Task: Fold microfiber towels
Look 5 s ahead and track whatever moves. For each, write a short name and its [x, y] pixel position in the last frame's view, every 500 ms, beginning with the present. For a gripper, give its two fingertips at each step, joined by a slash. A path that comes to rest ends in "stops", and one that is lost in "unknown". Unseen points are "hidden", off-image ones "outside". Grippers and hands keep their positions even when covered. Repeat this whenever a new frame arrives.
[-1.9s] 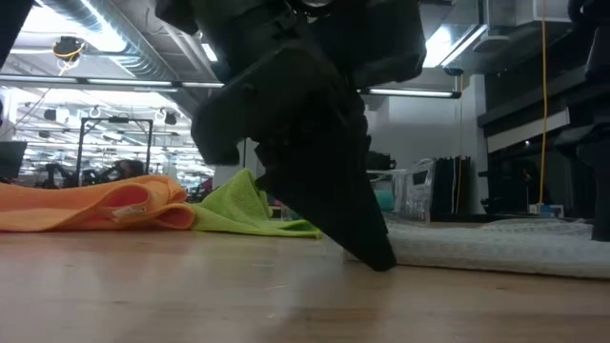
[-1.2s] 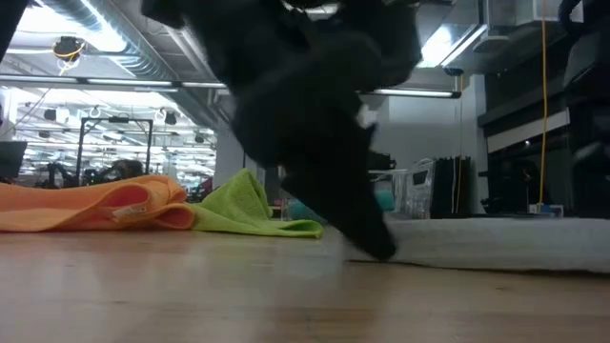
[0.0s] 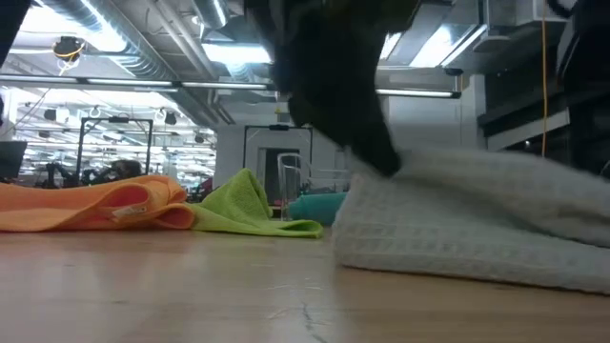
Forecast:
white waffle-weave towel: [491, 223] [494, 232] [497, 236] [499, 230] [497, 244] [500, 240] [497, 242] [496, 244] [501, 243] stops
robot's left gripper: [391, 173]/[391, 173] [379, 226]/[382, 228] [376, 251]/[381, 258] [374, 253]/[380, 260] [377, 252]/[383, 259] [388, 248]/[395, 254] [393, 236]/[401, 241] [399, 154]/[407, 154] [313, 88]/[317, 86] [229, 55]/[230, 56] [195, 49]/[197, 51]
robot's right gripper: outside outside outside outside outside outside/[580, 118] [602, 272]/[585, 260] [601, 282]/[585, 268] [586, 149]/[565, 149] outside/[549, 213] [578, 307]/[531, 263]

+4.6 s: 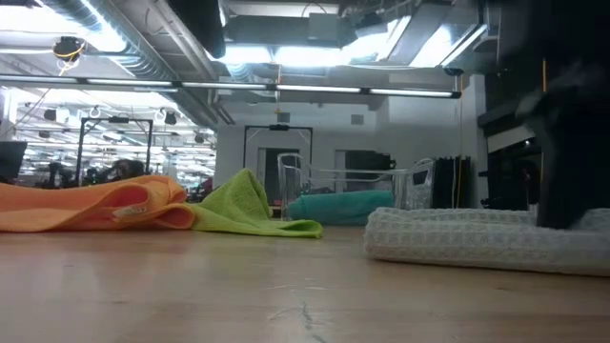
white waffle-weave towel: [510, 241] [503, 240] [497, 237] [460, 180] [381, 87] [372, 115] [355, 140] [362, 188] [362, 195] stops
robot's left gripper: [219, 56]/[221, 57] [189, 45]/[191, 46] [156, 14]/[158, 11] [132, 6]/[132, 2] [132, 6]/[132, 2] [138, 6]/[138, 2] [133, 21]/[132, 20] [135, 21]/[134, 20] stops
robot's right gripper: outside/[550, 235] [558, 298]/[525, 263] [514, 274]/[511, 269] [467, 157]/[465, 154] [371, 61]/[371, 59] [365, 96]/[365, 95] [352, 124]/[352, 124] [358, 175]/[357, 175] [365, 184]/[358, 184] [367, 130]/[358, 134] [397, 57]/[397, 73]

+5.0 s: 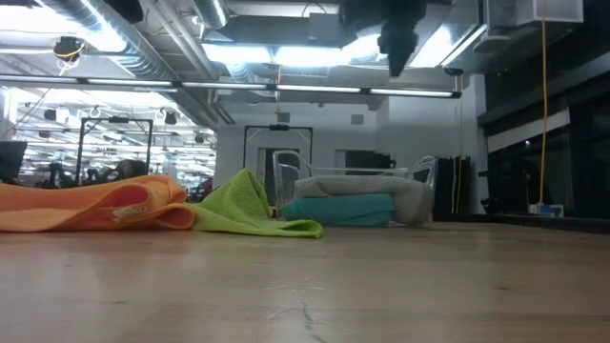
orange microfiber towel: [88, 206] [88, 206] [88, 206] [88, 206] [88, 206] [88, 206] [88, 206] [88, 206] [88, 206] [88, 207] [116, 184]
robot's left gripper: [138, 21]/[137, 19] [167, 15]/[170, 12] [229, 104]/[231, 107] [178, 95]/[180, 99] [177, 94]/[181, 98] [161, 87]/[163, 91] [107, 106]/[104, 111] [112, 151]/[113, 152] [123, 179]/[123, 180] [119, 199]/[119, 208] [150, 159]/[150, 159]
robot's right gripper: [397, 57]/[397, 73] [584, 73]/[543, 99] outside/[587, 184] outside/[577, 206] outside/[578, 206] outside/[578, 206] outside/[575, 204] [524, 160]/[499, 173] [515, 159]/[493, 171] [515, 160]/[493, 172] [504, 156]/[486, 168]

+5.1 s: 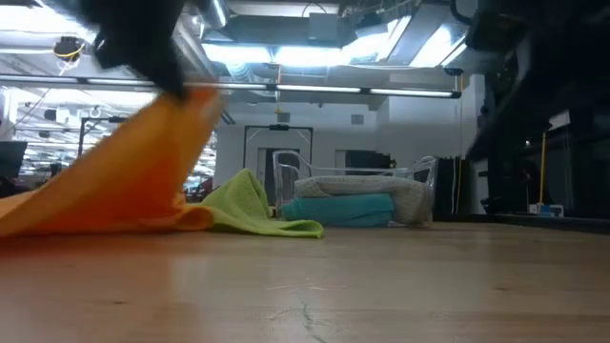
orange microfiber towel: [122, 179] [204, 186] [210, 193] [214, 188] [219, 182] [219, 183] [218, 184] [255, 157] [300, 125] [336, 120] [343, 110]
robot's left gripper: [185, 111]/[185, 111] [289, 44]/[289, 44] [299, 69]/[299, 69] [292, 49]/[292, 49] [290, 42]/[290, 42] [285, 47]/[285, 47] [286, 47]/[286, 47] [294, 59]/[302, 47] [322, 37]/[331, 23] [368, 64]/[380, 52] outside
robot's right gripper: [491, 142]/[474, 157] [385, 55]/[386, 83] [304, 37]/[318, 67] [306, 87]/[326, 104] [306, 98]/[322, 112] [321, 111]/[329, 117] [341, 57]/[341, 57] outside outside outside outside

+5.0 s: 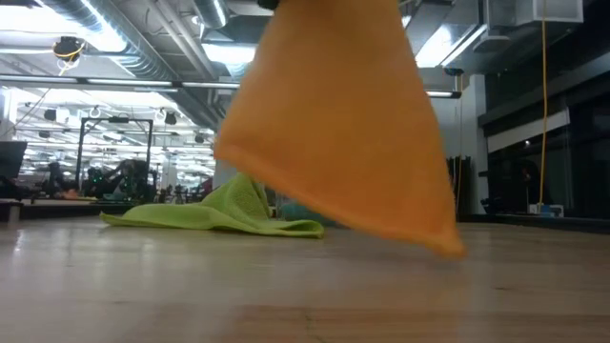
orange microfiber towel: [343, 110] [338, 107] [366, 76] [348, 89] [329, 103] [318, 111] [318, 104] [311, 82] [308, 63] [320, 63] [327, 129]
robot's left gripper: outside [381, 31]/[392, 16] outside outside outside outside outside outside outside outside outside

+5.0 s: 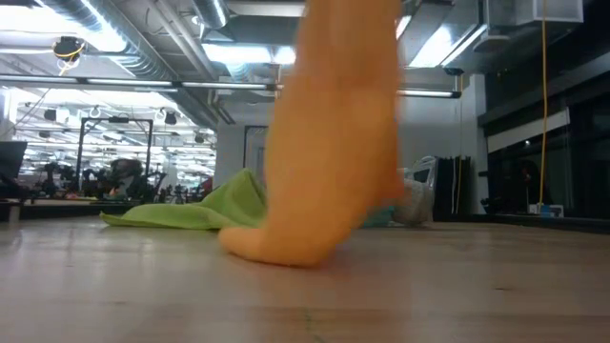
orange microfiber towel: [327, 129] [394, 133] [391, 128] [368, 124] [363, 121] [348, 114] [332, 107] [316, 104] [308, 104] [310, 118] [306, 156]

